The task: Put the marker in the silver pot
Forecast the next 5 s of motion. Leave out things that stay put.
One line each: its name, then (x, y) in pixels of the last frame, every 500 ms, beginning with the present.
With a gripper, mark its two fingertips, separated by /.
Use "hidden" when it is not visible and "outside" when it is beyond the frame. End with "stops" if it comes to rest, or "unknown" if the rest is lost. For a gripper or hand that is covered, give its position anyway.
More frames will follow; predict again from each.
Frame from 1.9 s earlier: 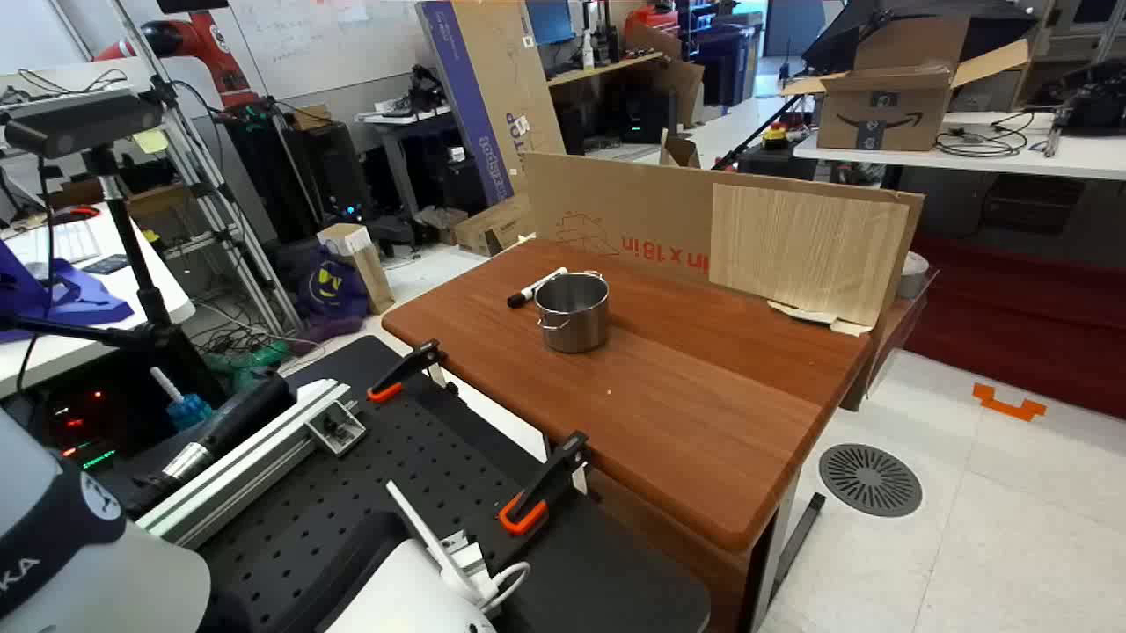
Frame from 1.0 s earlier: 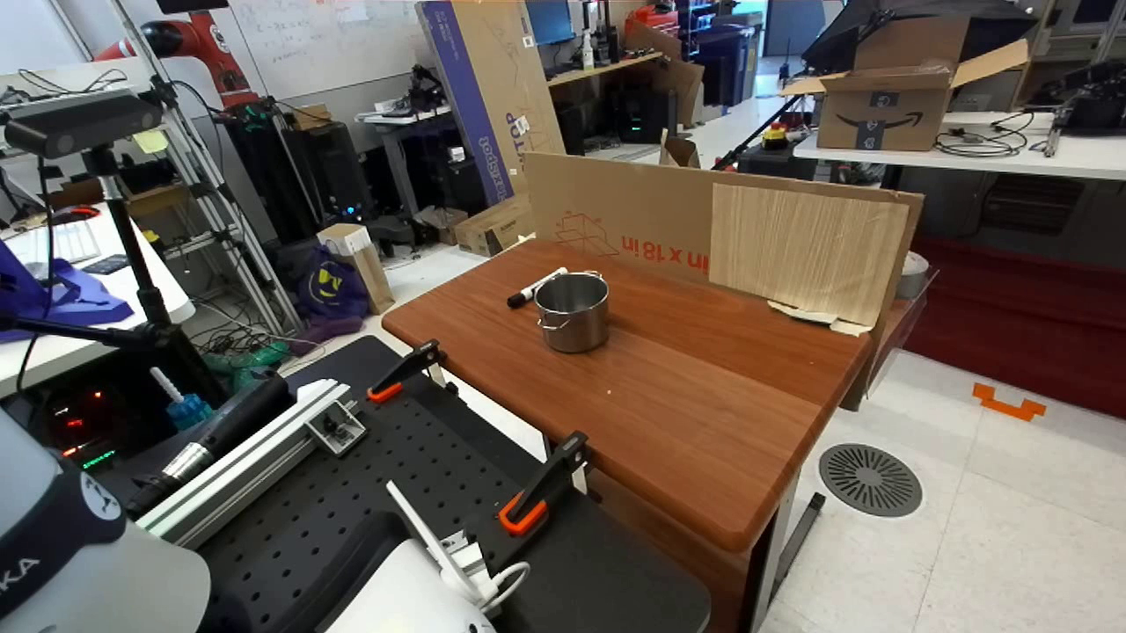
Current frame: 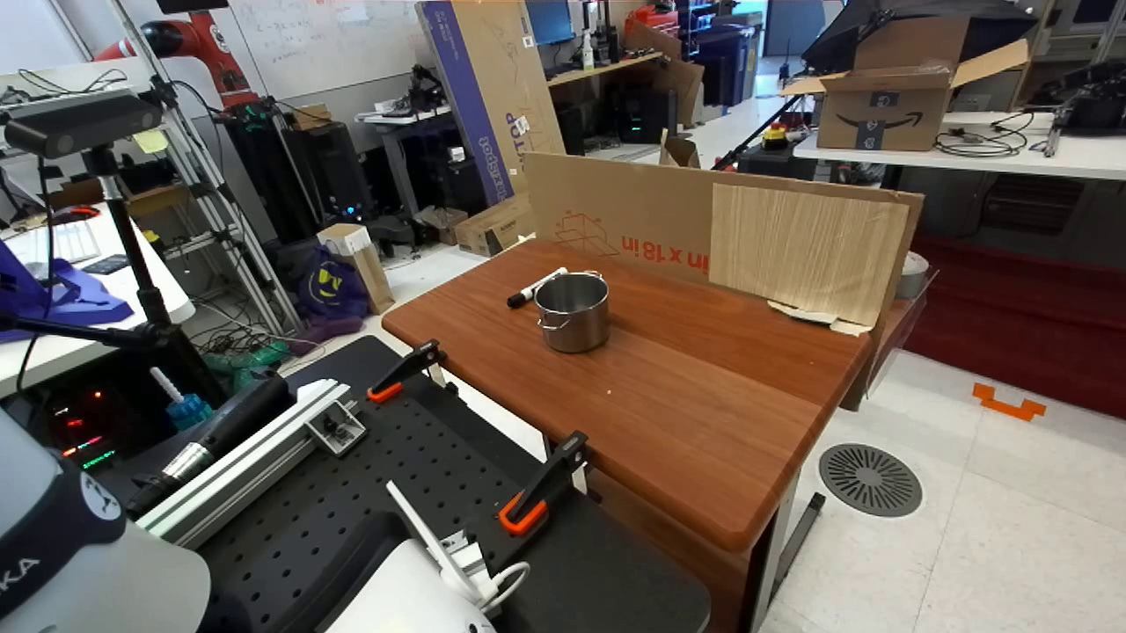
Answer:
gripper: outside outside outside outside outside outside outside (518, 88)/(473, 81) (546, 166)/(505, 158) (542, 196)/(503, 192) (554, 218)/(516, 214)

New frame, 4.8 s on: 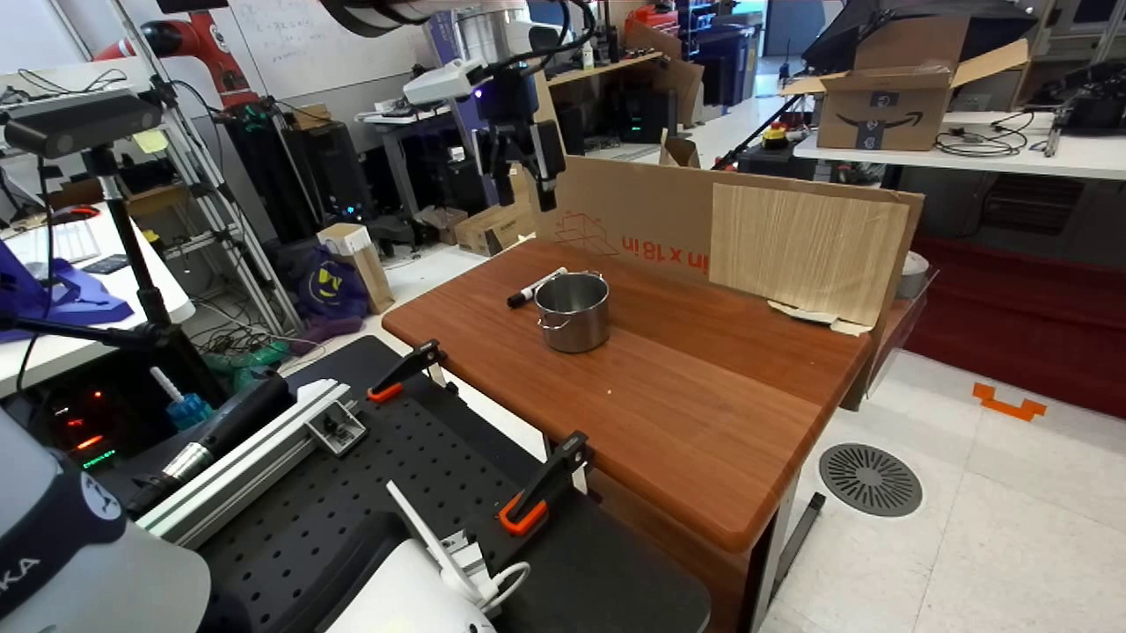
black and white marker: (537, 288) (537, 288) (537, 288) (537, 288) (537, 288) (548, 261) (559, 234) (572, 210) (605, 218) (613, 229) (603, 252)
gripper: (549, 208)/(510, 204) (556, 237)/(520, 233) (568, 257)/(532, 254) (575, 278)/(540, 276) (572, 282)/(549, 282) (571, 276)/(563, 276) (577, 223)/(569, 224) (597, 196)/(589, 195) (628, 201)/(620, 198) (642, 203)/(635, 201) (621, 231)/(614, 228)

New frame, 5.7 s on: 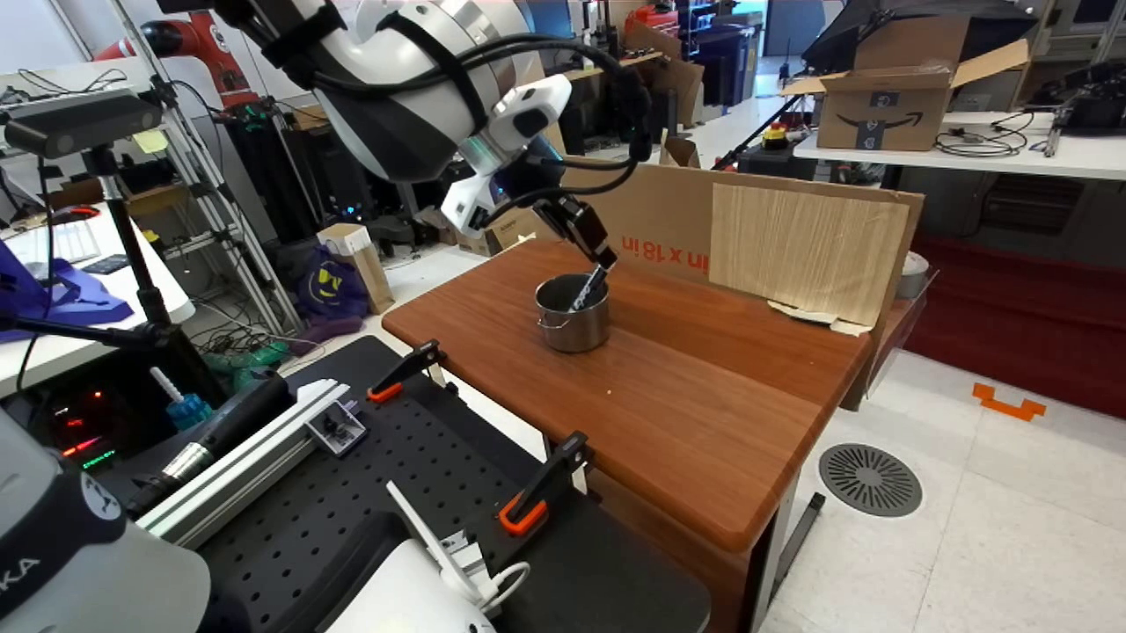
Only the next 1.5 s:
gripper: (611, 261)/(600, 255) (611, 268)/(584, 255) (597, 271)/(564, 257) (585, 237)/(551, 227)

